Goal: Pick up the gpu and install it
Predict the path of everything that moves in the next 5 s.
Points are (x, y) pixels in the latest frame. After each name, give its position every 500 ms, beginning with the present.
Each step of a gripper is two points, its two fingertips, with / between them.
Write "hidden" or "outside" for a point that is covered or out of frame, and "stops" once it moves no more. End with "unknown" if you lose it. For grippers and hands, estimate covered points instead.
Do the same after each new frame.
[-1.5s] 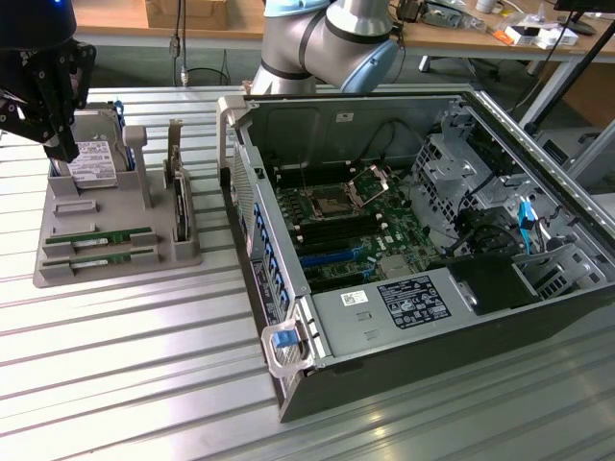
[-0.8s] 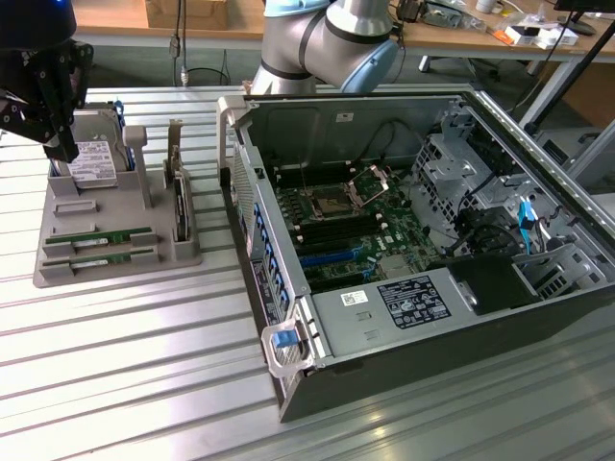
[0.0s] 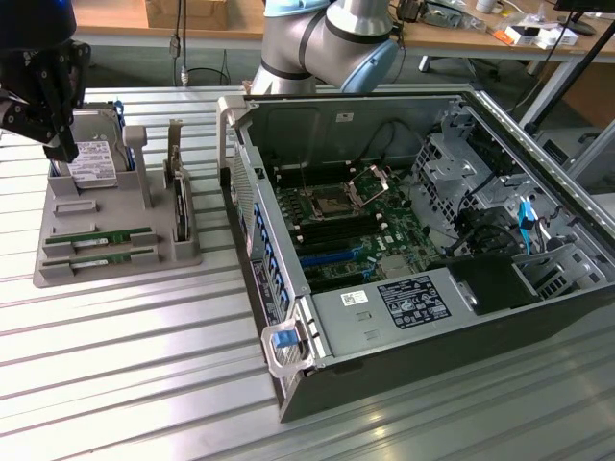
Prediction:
gripper: (67, 157)/(67, 157) (67, 157)/(67, 157) (66, 158)/(66, 158) (66, 159)/(66, 159) (66, 159)/(66, 159) (66, 159)/(66, 160) (68, 152)/(65, 166) (68, 154)/(65, 167) (70, 159)/(67, 173) (72, 163)/(69, 177) (73, 166)/(70, 180)

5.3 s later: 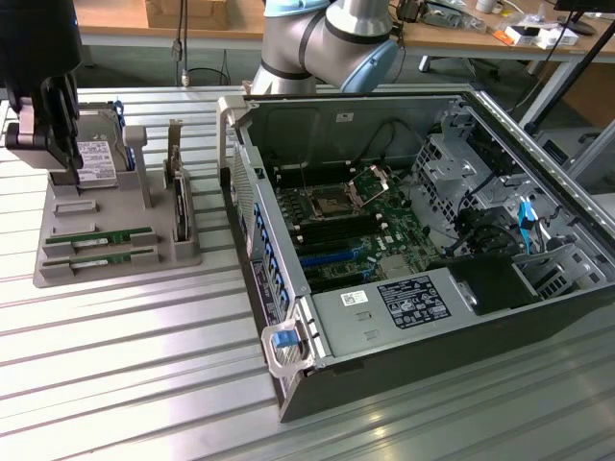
gripper: (74, 168)/(71, 182) (75, 171)/(72, 184) (76, 173)/(73, 186) (77, 175)/(74, 189) (77, 177)/(75, 191) (78, 179)/(76, 193) (79, 182)/(77, 195) (80, 183)/(77, 197) (81, 185)/(78, 199) stops

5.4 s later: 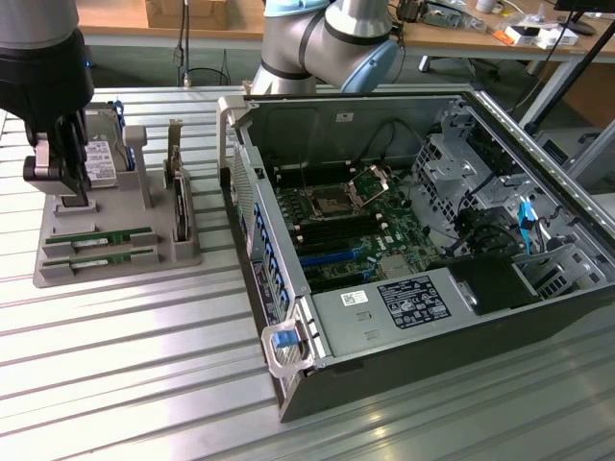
gripper: (82, 190)/(80, 203) (83, 191)/(80, 205) (83, 193)/(81, 206) (84, 194)/(81, 207) (84, 195)/(82, 208) (85, 196)/(82, 210) (85, 197)/(83, 211) stops

